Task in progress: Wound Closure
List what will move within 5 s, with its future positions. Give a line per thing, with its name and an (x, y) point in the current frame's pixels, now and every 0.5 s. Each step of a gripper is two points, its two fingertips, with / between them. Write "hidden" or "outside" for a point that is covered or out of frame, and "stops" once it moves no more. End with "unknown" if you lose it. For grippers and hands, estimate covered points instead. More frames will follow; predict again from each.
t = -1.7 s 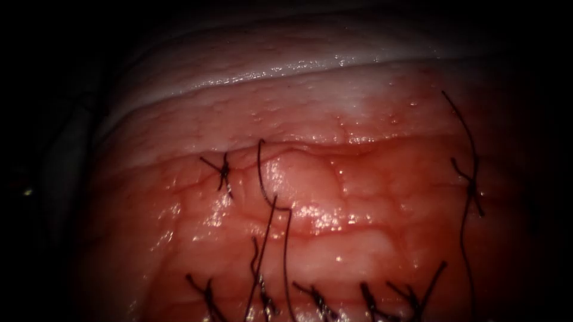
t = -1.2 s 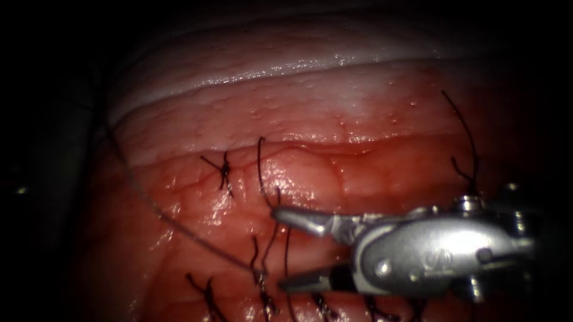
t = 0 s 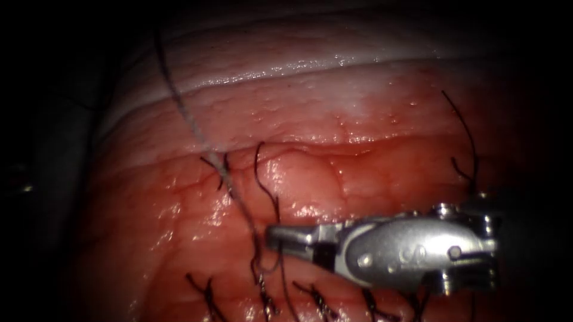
black suture thread: (269, 201) (268, 199) (267, 197) (262, 197) (260, 206) (278, 212) (271, 210) (265, 208) (268, 207) (269, 206) (261, 204)
curved suture needle: hidden hidden hidden (21, 158) (37, 143) (75, 99) (92, 91) (109, 82) (116, 79) stops
left gripper: (29, 167)/(33, 188) (30, 165)/(34, 186) (31, 163)/(36, 183) (36, 163)/(42, 184) (50, 154)/(56, 173) (87, 116)/(92, 133) (108, 108)/(113, 124) (129, 99)/(133, 115) (137, 97)/(141, 113) stops
right gripper: (267, 232)/(268, 243) (256, 244)/(261, 282) (245, 256)/(255, 320) (262, 186)/(269, 239) (256, 213)/(257, 224) (264, 289)/(266, 306) (262, 239)/(266, 273) (259, 188)/(265, 241) (256, 200)/(260, 236) (254, 233)/(254, 244) outside

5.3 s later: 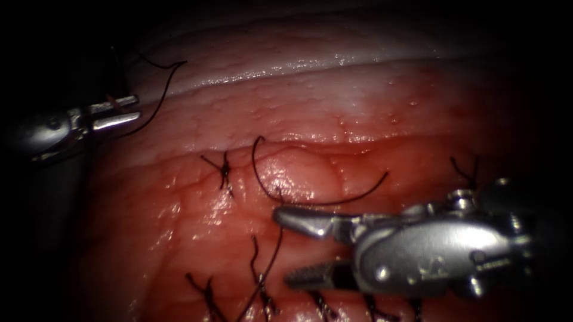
black suture thread: (255, 201) (242, 201) (229, 201) (214, 198) (210, 193) (210, 189) (210, 181) (209, 179) (206, 179) stops
curved suture needle: (116, 80) (118, 80) (119, 81) (120, 81) (125, 81) (153, 59) (185, 59) (191, 64) (191, 67) (195, 68) (200, 68)
left gripper: (136, 99)/(141, 115) (138, 100)/(142, 116) (139, 101)/(143, 118) (140, 101)/(143, 118) (145, 102)/(148, 118) (175, 74)/(179, 88) (206, 72)/(208, 85) (213, 77)/(215, 90) (214, 82)/(216, 95) (220, 84)/(223, 96) (227, 84)/(230, 97)
right gripper: (273, 214)/(285, 281) (272, 251)/(279, 296) (271, 289)/(274, 311) outside (277, 317)/(282, 321) (394, 222)/(393, 278) (330, 116)/(316, 183) (297, 102)/(286, 146) (286, 110)/(282, 126) (271, 90)/(268, 99) (255, 63)/(252, 72)

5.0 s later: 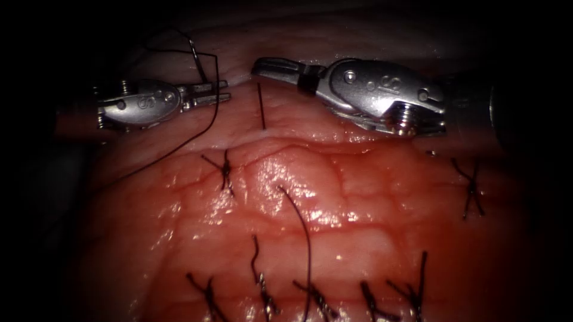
black suture thread: (206, 174) (206, 174) (197, 170) (197, 170) (197, 170) (197, 170) (202, 172) (207, 173) (210, 174) (213, 173) (218, 171)
curved suture needle: (200, 68) (201, 67) (194, 79) stops
left gripper: (227, 84)/(230, 97) (235, 68)/(247, 107) (176, 63)/(192, 135) (124, 60)/(141, 109) (198, 159)/(205, 212) (273, 258)/(269, 315) (295, 232)/(292, 273) (318, 207)/(316, 231) (334, 196)/(333, 210) (323, 188)/(321, 231) (288, 151)/(283, 267)
right gripper: (255, 63)/(252, 72) (269, 39)/(255, 94) (363, 21)/(346, 80) (367, 61)/(357, 124) (372, 74)/(363, 138) (378, 87)/(369, 151) (375, 112)/(370, 182) (373, 137)/(371, 212) (357, 162)/(355, 239) (346, 168)/(342, 225) (370, 143)/(368, 160)

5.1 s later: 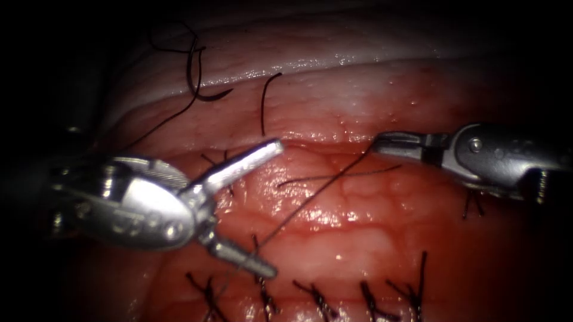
black suture thread: (219, 170) (221, 169) (223, 169) (223, 159) (219, 121) (219, 124) (217, 138) (215, 152) (215, 160) (211, 162) (201, 153)
left gripper: (281, 144)/(276, 274) (292, 183)/(287, 271) (302, 222)/(299, 269) (280, 237)/(278, 252) (159, 174)/(160, 192) (166, 175)/(166, 193) (210, 156)/(211, 172) (254, 138)/(255, 151) (270, 172)/(271, 187) (288, 153)/(288, 169) (292, 84)/(291, 100)
right gripper: (375, 138)/(373, 148) (379, 132)/(377, 142) (383, 126)/(381, 135) (394, 113)/(392, 135) (412, 77)/(409, 136) (349, 70)/(349, 79) (297, 77)/(296, 88) (245, 85)/(244, 97) (243, 82)/(239, 127) (238, 102)/(235, 166) (230, 144)/(231, 198)

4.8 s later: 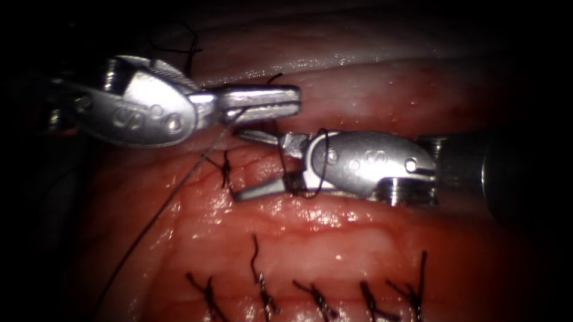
black suture thread: (206, 157) (192, 148) (188, 152) (191, 154) (195, 155) (196, 156) (192, 152) (189, 150) (187, 151) (184, 152) (176, 146)
left gripper: (300, 92)/(300, 109) (280, 72)/(278, 86) (254, 123)/(253, 135) (263, 130)/(262, 142) (271, 137)/(270, 150) (276, 135)/(274, 147) (271, 125)/(271, 137) (268, 127)/(268, 138) (263, 129)/(263, 140) (258, 131)/(258, 143) (249, 97)/(249, 109)
right gripper: (235, 133)/(234, 197) (223, 160)/(227, 200) (233, 115)/(230, 148) (246, 104)/(236, 137) (260, 93)/(241, 126) (270, 78)/(244, 110) (260, 69)/(233, 93) (241, 70)/(221, 86) (237, 79)/(223, 91) (233, 88)/(225, 96) (246, 130)/(239, 139)

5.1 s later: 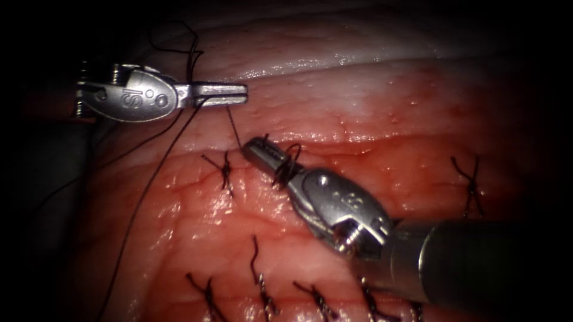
black suture thread: (175, 145) (166, 134) (169, 131) (173, 127) (177, 123) (179, 121) (179, 121) (188, 125) (179, 148) (175, 174) (180, 174)
left gripper: (247, 89)/(247, 100) outside outside outside outside outside outside outside (248, 17)/(248, 30) (257, 119)/(255, 134) (259, 156)/(257, 171)
right gripper: (250, 140)/(243, 149) (266, 170)/(259, 179) (283, 180)/(274, 190) (289, 186)/(281, 197) (287, 199)/(279, 209) (284, 204)/(275, 215) (273, 214)/(264, 225) (288, 213)/(253, 272) (343, 154)/(314, 218) (267, 120)/(262, 129) (214, 112)/(211, 122)

